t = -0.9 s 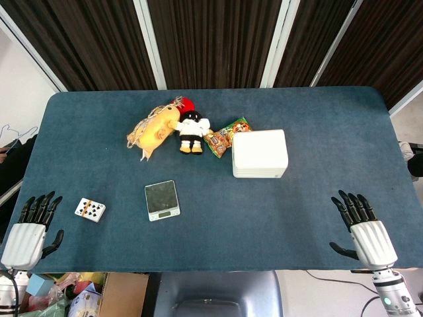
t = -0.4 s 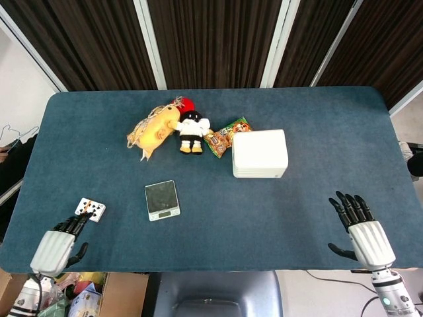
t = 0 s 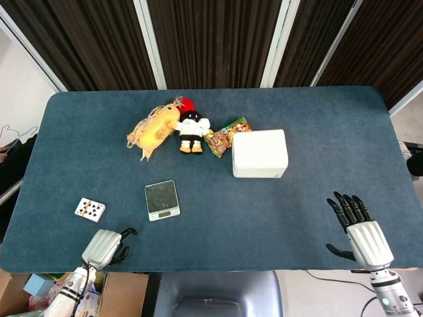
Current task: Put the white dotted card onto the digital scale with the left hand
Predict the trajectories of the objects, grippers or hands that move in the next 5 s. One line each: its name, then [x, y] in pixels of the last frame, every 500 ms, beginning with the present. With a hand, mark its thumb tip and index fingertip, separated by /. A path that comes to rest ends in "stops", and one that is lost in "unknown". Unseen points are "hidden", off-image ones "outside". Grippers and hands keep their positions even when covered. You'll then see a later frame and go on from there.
left robot hand: [128, 248]/[135, 233] [139, 232]/[145, 215] [141, 232]/[150, 217] [142, 232]/[151, 217] [143, 233]/[152, 217] [144, 233]/[154, 218] [137, 228]/[146, 208] [105, 218]/[111, 192] [88, 223]/[94, 197] [84, 224]/[90, 199] [87, 221]/[93, 199]
right robot hand: [327, 245]/[328, 199] [327, 245]/[327, 199] [326, 245]/[327, 199] [326, 246]/[327, 199] [327, 246]/[327, 200] [327, 246]/[327, 200] [327, 247]/[328, 200] [326, 249]/[326, 203] [323, 251]/[321, 205] [321, 252]/[318, 206] [321, 252]/[318, 207]

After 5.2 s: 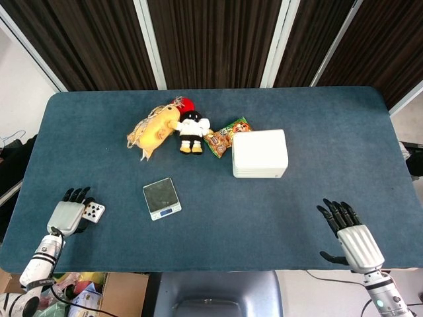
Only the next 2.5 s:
white dotted playing card deck: [90, 210] [92, 206] [118, 199] [151, 195] [158, 196] [161, 195]
left robot hand: [88, 220]/[94, 199] [90, 215]/[96, 195] [115, 209]/[122, 188] [148, 205]/[156, 184] [150, 208]/[162, 184] [153, 206]/[163, 179]

